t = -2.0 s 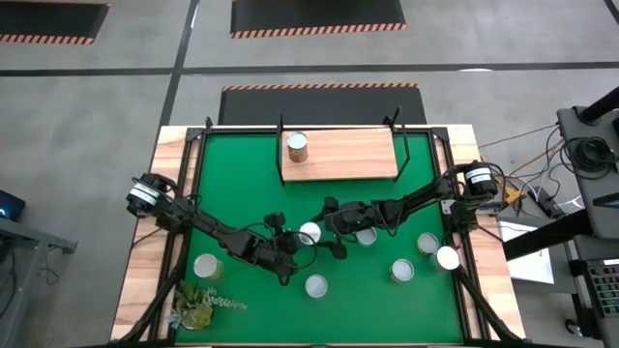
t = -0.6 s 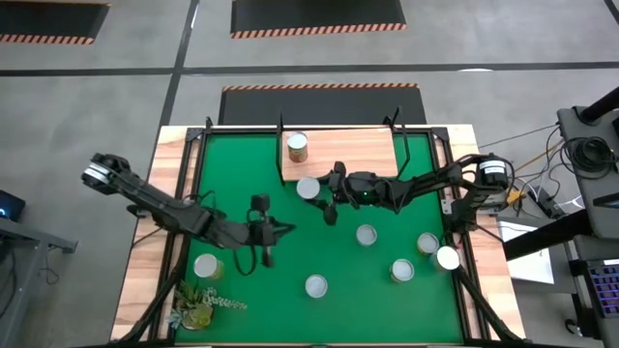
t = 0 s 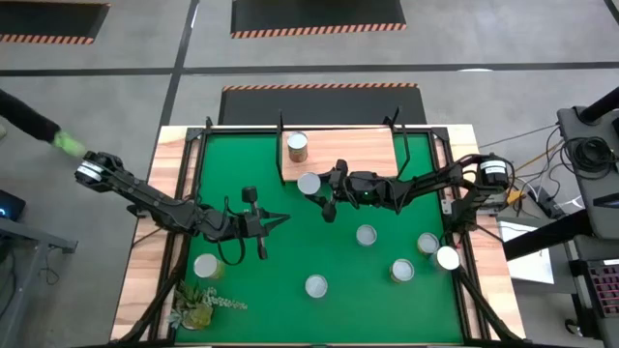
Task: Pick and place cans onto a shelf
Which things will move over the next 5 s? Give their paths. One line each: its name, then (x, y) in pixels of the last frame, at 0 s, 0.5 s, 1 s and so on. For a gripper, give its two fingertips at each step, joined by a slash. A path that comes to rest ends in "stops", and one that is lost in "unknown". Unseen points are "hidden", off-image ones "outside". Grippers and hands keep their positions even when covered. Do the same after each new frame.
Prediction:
tin can with silver lid: (309, 186) (310, 185) (312, 185) (314, 185) (315, 184) (312, 179) (307, 173) (303, 167) stops
robot's left gripper: (289, 215)/(289, 215) (289, 215)/(289, 215) (289, 214)/(289, 214) (289, 213)/(289, 213) (286, 208)/(286, 208) (266, 185)/(266, 185) (259, 181)/(259, 181) stops
robot's right gripper: (307, 191)/(312, 176) (307, 191)/(312, 175) (309, 191)/(314, 175) (309, 192)/(315, 176) (314, 191)/(320, 176) (312, 187)/(319, 173) (302, 174)/(310, 161) (297, 172)/(308, 158) (299, 175)/(310, 159) (318, 185)/(322, 174) (303, 177)/(304, 176)

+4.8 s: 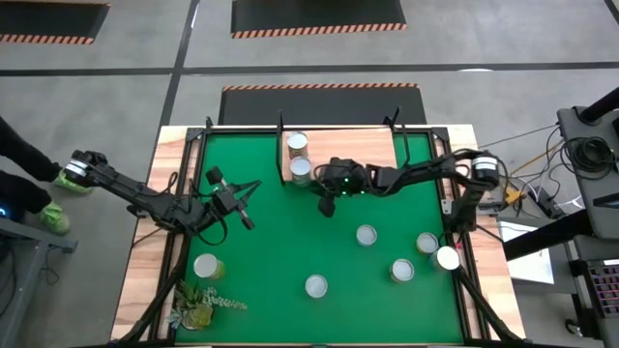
robot's left gripper: (260, 181)/(260, 181) (260, 181)/(260, 181) (261, 186)/(261, 186) (264, 199)/(264, 199) (264, 199)/(264, 199) (264, 199)/(264, 199) (266, 204)/(266, 204) (240, 243)/(240, 243) (205, 271)/(207, 272) (195, 264)/(216, 271) (195, 259)/(218, 265)
robot's right gripper: (308, 186)/(309, 183) (302, 176)/(302, 175) (314, 166)/(314, 166) (301, 160)/(301, 160) (295, 159)/(295, 159) (297, 157)/(297, 157) (298, 161)/(298, 161) (323, 200)/(323, 200) (330, 205)/(330, 205) stops

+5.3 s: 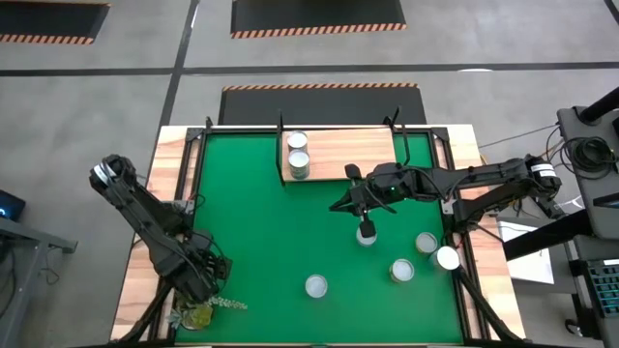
robot's left gripper: (197, 260)/(220, 266) (202, 265)/(221, 269) (264, 224)/(282, 237) (302, 190)/(317, 207) (323, 170)/(336, 188) (330, 154)/(343, 170) (331, 151)/(346, 164) (330, 149)/(345, 162) (332, 146)/(345, 161) (340, 173)/(344, 194) (322, 190)/(325, 213)
robot's right gripper: (331, 207)/(331, 207) (335, 209)/(335, 209) (358, 206)/(358, 206) (374, 199)/(374, 199) (385, 206)/(385, 206) (390, 206)/(390, 206) (390, 206)/(390, 206) (389, 205)/(389, 205) (388, 201)/(388, 201) (380, 201)/(380, 201) (363, 190)/(363, 190)

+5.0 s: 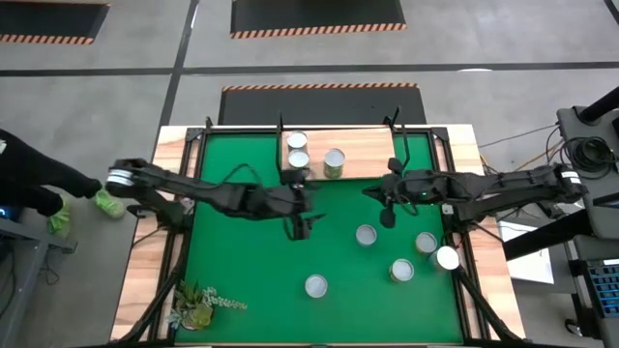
can with green label: (334, 164) (334, 164) (333, 160) (333, 157) (328, 153) (328, 153) (328, 144) stops
robot's left gripper: (322, 190)/(325, 213) (298, 185)/(301, 199) (297, 191)/(297, 191) (297, 191)/(297, 191) (297, 191)/(297, 192) (298, 191)/(298, 192) (298, 191)/(298, 192) (298, 191)/(298, 192) (296, 201)/(296, 201) (296, 214)/(296, 214) (297, 213)/(297, 214)
robot's right gripper: (363, 190)/(363, 190) (345, 175)/(345, 175) (338, 165)/(338, 165) (341, 158)/(341, 158) (338, 153)/(338, 153) (327, 159)/(327, 159) (330, 150)/(330, 150) (328, 163)/(328, 163) (331, 238)/(331, 238) (384, 260)/(384, 260) (426, 267)/(429, 263)

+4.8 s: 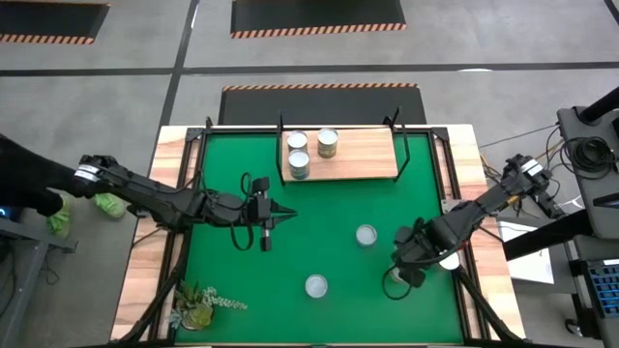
tin can with silver lid: (445, 258) (445, 258) (445, 258) (446, 260) (444, 263) (421, 265) (382, 227) (358, 178) (349, 168) stops
tin can with silver lid: (401, 271) (401, 271) (401, 271) (401, 271) (401, 271) (383, 265) (368, 261) stops
robot's right gripper: (418, 264)/(419, 264) (438, 261)/(452, 251) (437, 264)/(455, 248) (436, 271)/(453, 254) (433, 273)/(445, 259) (415, 276)/(427, 264) (370, 230)/(381, 219) (345, 172)/(356, 162) (334, 167)/(344, 154) (333, 162)/(345, 148) (351, 169)/(357, 159)

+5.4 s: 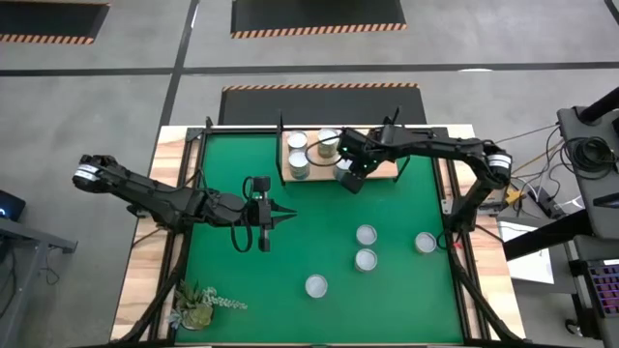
tin can with silver lid: (344, 168) (339, 165) (336, 165) (331, 165) stops
robot's right gripper: (353, 170)/(353, 169) (346, 166)/(346, 166) (348, 158)/(348, 158) (343, 156)/(343, 156) (342, 155)/(342, 155) (342, 154)/(342, 154) (341, 183)/(341, 183) (370, 260)/(370, 260) (373, 268)/(374, 255) (371, 278)/(370, 256) (363, 277)/(363, 256)

